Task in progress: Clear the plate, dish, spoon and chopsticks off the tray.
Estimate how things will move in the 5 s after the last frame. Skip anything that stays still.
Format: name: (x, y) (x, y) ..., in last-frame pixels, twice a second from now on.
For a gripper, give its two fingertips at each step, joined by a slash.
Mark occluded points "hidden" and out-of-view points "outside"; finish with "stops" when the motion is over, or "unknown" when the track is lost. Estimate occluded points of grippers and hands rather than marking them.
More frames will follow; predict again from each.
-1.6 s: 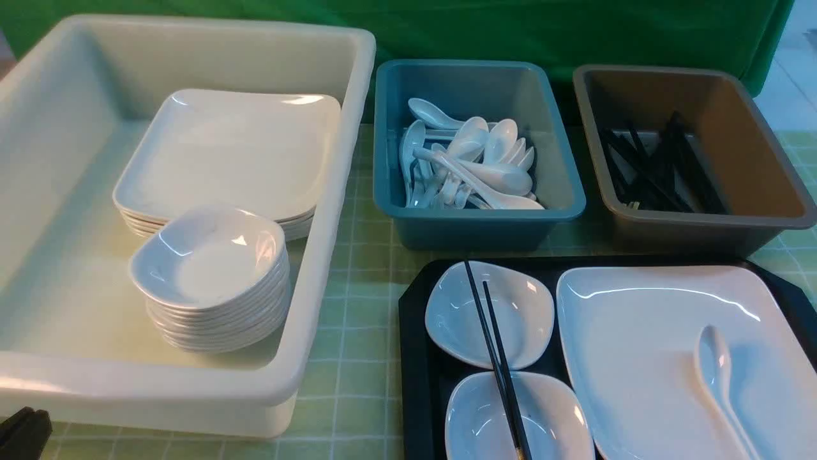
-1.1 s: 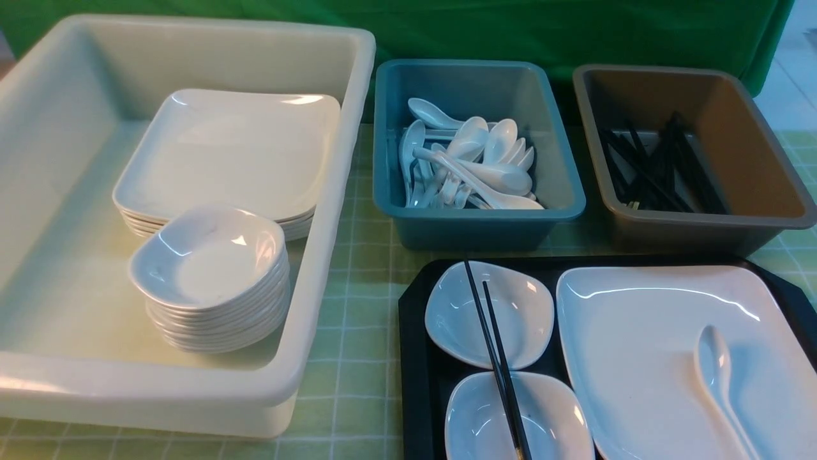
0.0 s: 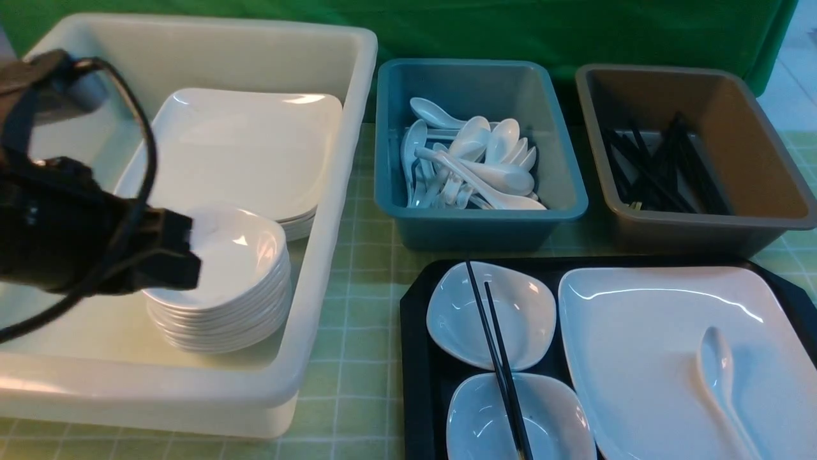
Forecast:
white ceramic spoon: (723, 386) (723, 386) (723, 386) (644, 285) (566, 183) (503, 102) hidden (467, 156) stops
pair of black chopsticks: (502, 371) (502, 371) (502, 371) (502, 371) (502, 371) (502, 371) (502, 371) (502, 371) (549, 291) (634, 159) (675, 105)
robot's left gripper: (199, 264)/(199, 264) (497, 316)/(497, 316) (630, 384)/(630, 384) (634, 354)/(634, 354) (428, 133)/(428, 133) (376, 149)/(376, 149) (521, 366)/(554, 379) (498, 440)/(548, 453) (525, 418)/(528, 419) (623, 212)/(627, 213) (689, 130)/(692, 131)
robot's right gripper: outside (812, 367)/(813, 367) (748, 412)/(797, 410) (722, 446)/(758, 443) (634, 211)/(643, 210) (492, 125)/(524, 126) (731, 187)/(735, 185) outside outside outside outside

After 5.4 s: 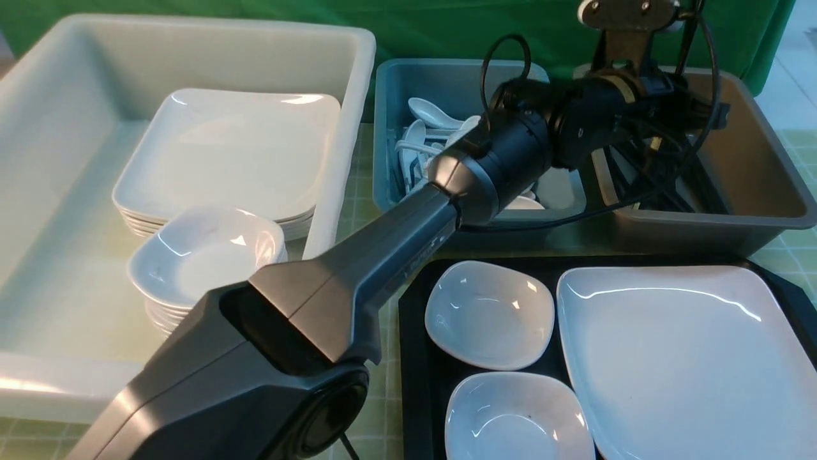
pair of black chopsticks: (671, 102) (666, 105) (661, 145) (657, 169) (657, 169) (657, 169) (657, 169) (657, 169) (657, 169) (657, 169) hidden
small white dish: (520, 427) (520, 427) (520, 427) (519, 426) (518, 424) (517, 422) (496, 404) (460, 372) (480, 374) (414, 238) (199, 155)
robot's left gripper: (690, 99)/(694, 99) (671, 132)/(682, 134) (639, 161)/(669, 170) (664, 148)/(665, 149) (491, 379)/(493, 380) (453, 375)/(495, 401) (464, 393)/(472, 398) (454, 307)/(457, 308) (482, 311)/(485, 312) (413, 152)/(417, 152) (129, 83)/(132, 81)
robot's right gripper: outside outside outside outside outside (814, 309)/(815, 308) (810, 298)/(810, 298) (793, 273)/(793, 272) (792, 271)/(792, 271) (787, 224)/(787, 223) (496, 225)/(496, 225)

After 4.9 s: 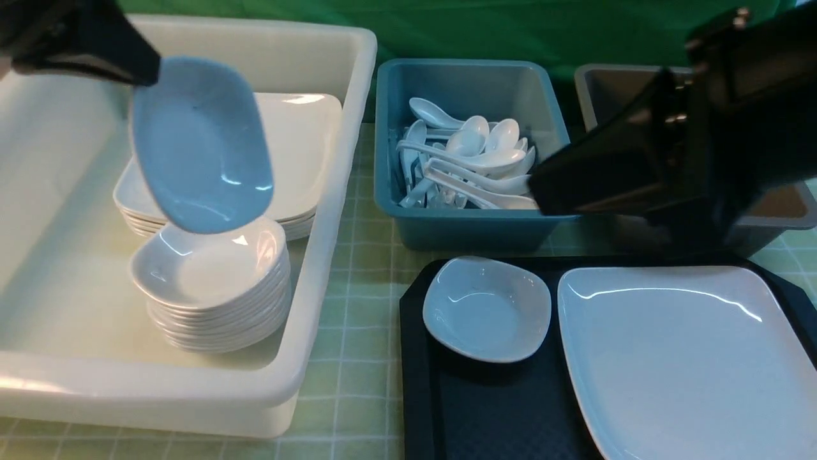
small white dish: (200, 144) (191, 199) (186, 244) (196, 248) (207, 252) stops
small white dish: (486, 309) (486, 309) (486, 309) (486, 309) (486, 309) (486, 309) (479, 304) (441, 186) (250, 105) (181, 181) (198, 236)
robot's left gripper: (160, 67)/(163, 66) (133, 167)/(135, 165) (108, 230)/(122, 220) (93, 242)/(124, 227) (462, 309)/(464, 310) (504, 353)/(533, 391) (495, 345)/(508, 362) (508, 295)/(510, 297) (272, 78)/(275, 79) (236, 208)/(239, 209) (274, 192)/(320, 203)
robot's right gripper: (543, 218)/(544, 217) (458, 214)/(459, 213) (450, 214)/(450, 213) (469, 207)/(469, 207) (810, 188)/(810, 187) outside outside (791, 275)/(792, 275) (581, 152)/(581, 151) (383, 157)/(383, 157) (413, 137)/(414, 137)

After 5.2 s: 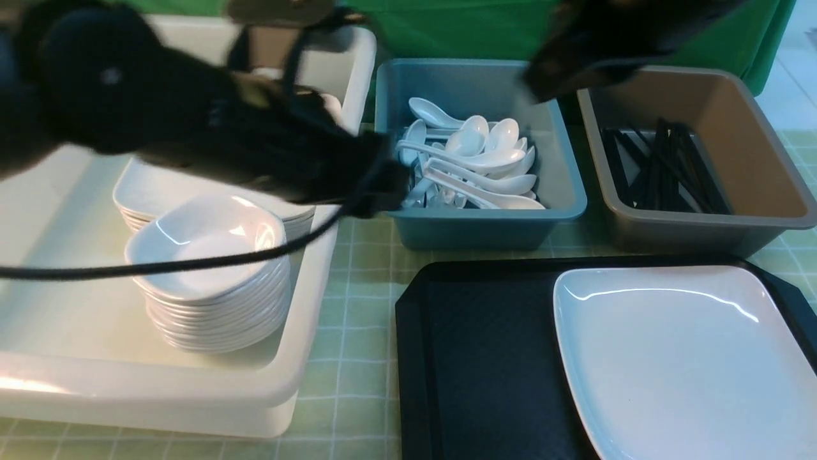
white square plate: (687, 372) (687, 372) (687, 372) (683, 371) (658, 334) (603, 243) (406, 86) (220, 39) (200, 110) (220, 135) (228, 150)
robot's left gripper: (365, 185)/(406, 193) (573, 262)/(586, 265) (560, 294)/(608, 307) (591, 297)/(602, 299) (595, 226)/(599, 227) (572, 95)/(574, 96) outside outside (90, 107)/(91, 105) (125, 152)/(132, 143) (113, 172)/(150, 146)
robot's right gripper: (533, 109)/(534, 109) outside outside outside outside outside (724, 34)/(724, 34) (454, 39)/(455, 38) (400, 68)/(401, 68) (396, 78)/(397, 78) (400, 89)/(401, 89)

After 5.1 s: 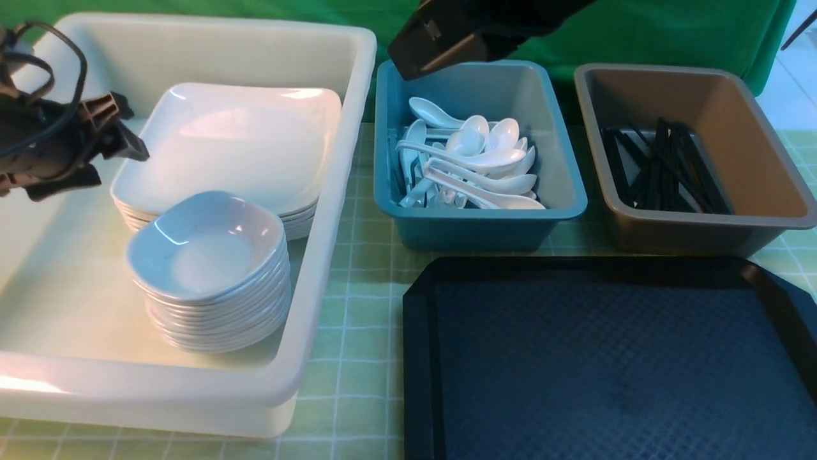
robot's left gripper: (111, 169)/(149, 145) (260, 148)/(260, 148) (152, 285)/(152, 285) (52, 336)/(52, 336) (46, 333)/(47, 333) (1, 371)/(1, 371) (17, 414)/(18, 414) stops
robot's right gripper: (400, 89)/(401, 89) outside outside outside outside outside outside outside outside outside outside

